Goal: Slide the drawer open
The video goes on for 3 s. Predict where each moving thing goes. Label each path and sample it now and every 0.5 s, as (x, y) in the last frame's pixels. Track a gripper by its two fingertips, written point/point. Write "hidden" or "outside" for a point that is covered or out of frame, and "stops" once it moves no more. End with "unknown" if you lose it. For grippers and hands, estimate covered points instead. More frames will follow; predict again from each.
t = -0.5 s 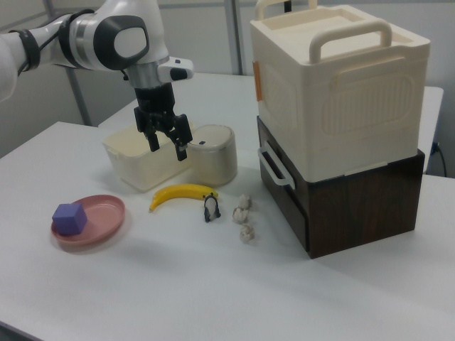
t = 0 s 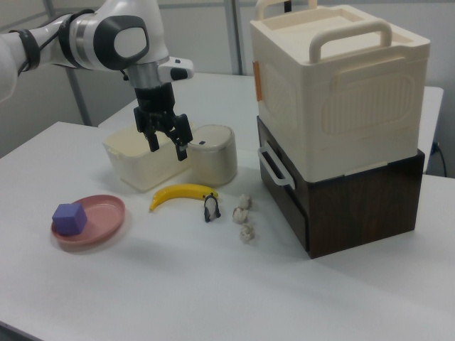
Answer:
dark wooden drawer with white handle: (283, 170) (283, 170) (283, 170) (283, 171) (281, 172) (276, 174) (269, 175)
gripper: (184, 159)/(158, 151) (197, 157)/(165, 155) (246, 142)/(212, 151) (268, 158)/(242, 170) (271, 165)/(256, 174) (246, 168)/(237, 173) (205, 169)/(196, 173)

